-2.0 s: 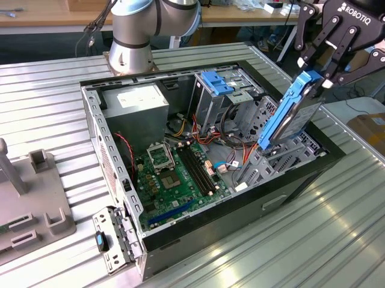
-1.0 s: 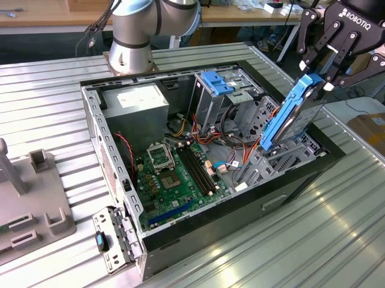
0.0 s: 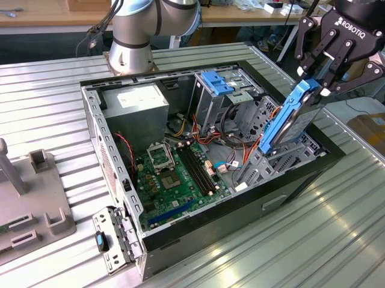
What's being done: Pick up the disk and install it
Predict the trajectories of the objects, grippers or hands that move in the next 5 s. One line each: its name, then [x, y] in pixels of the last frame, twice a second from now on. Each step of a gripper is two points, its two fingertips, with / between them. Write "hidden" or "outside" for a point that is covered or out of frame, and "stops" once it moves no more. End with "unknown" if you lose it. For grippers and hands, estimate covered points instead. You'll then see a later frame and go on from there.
hard disk in blue caddy: [302, 112] [302, 112] [301, 113] [301, 114] [300, 116] [299, 117] [297, 120] [296, 122] [294, 125] [292, 127] [291, 129]
gripper: [299, 90]/[311, 101] [299, 90]/[311, 101] [299, 91]/[311, 102] [299, 92]/[310, 103] [297, 95]/[308, 106] [296, 96]/[307, 107] [295, 98]/[306, 108] [293, 101]/[304, 112] [290, 105]/[301, 115] stops

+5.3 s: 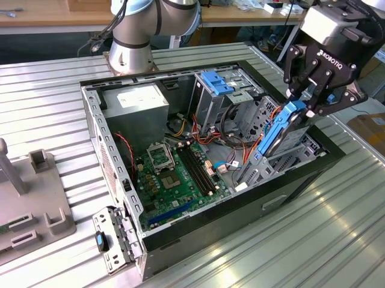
hard disk in blue caddy: [291, 130] [287, 135] [286, 137] [284, 140] [281, 144] [278, 148] [276, 151] [275, 153] [273, 155] [271, 157] [271, 158]
gripper: [287, 110]/[298, 120] [283, 117]/[293, 127] [282, 117]/[292, 128] [280, 121]/[289, 132] [276, 127]/[285, 137] [273, 131]/[282, 142] [271, 134]/[280, 144] [270, 137]/[278, 147] [269, 139]/[277, 149] [267, 142]/[275, 152] [265, 144]/[274, 154]

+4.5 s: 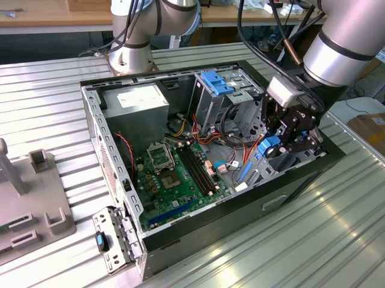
gripper: [267, 142]/[275, 152] [265, 144]/[274, 154] [265, 144]/[274, 154] [265, 144]/[274, 154] [266, 140]/[276, 153] [266, 139]/[277, 152] [266, 139]/[277, 152] [266, 137]/[279, 152] [268, 134]/[281, 149] stops

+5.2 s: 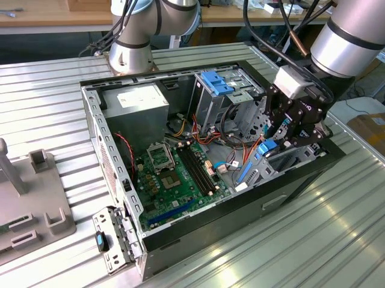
gripper: [270, 135]/[281, 148] [275, 141]/[275, 141] [276, 141]/[276, 141] [275, 139]/[276, 139] [275, 139]/[276, 139] [275, 141]/[276, 141] [275, 142]/[275, 142] [275, 143]/[275, 144] [275, 145]/[275, 145] stops

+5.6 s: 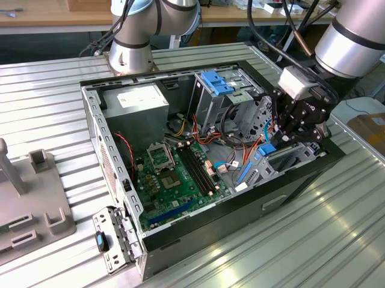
gripper: [279, 141]/[279, 141] [280, 140]/[280, 140] [290, 131]/[290, 131] [294, 125]/[295, 125] [299, 120]/[299, 120] [301, 117]/[301, 117] [306, 115]/[306, 115] [313, 113]/[313, 113] stops

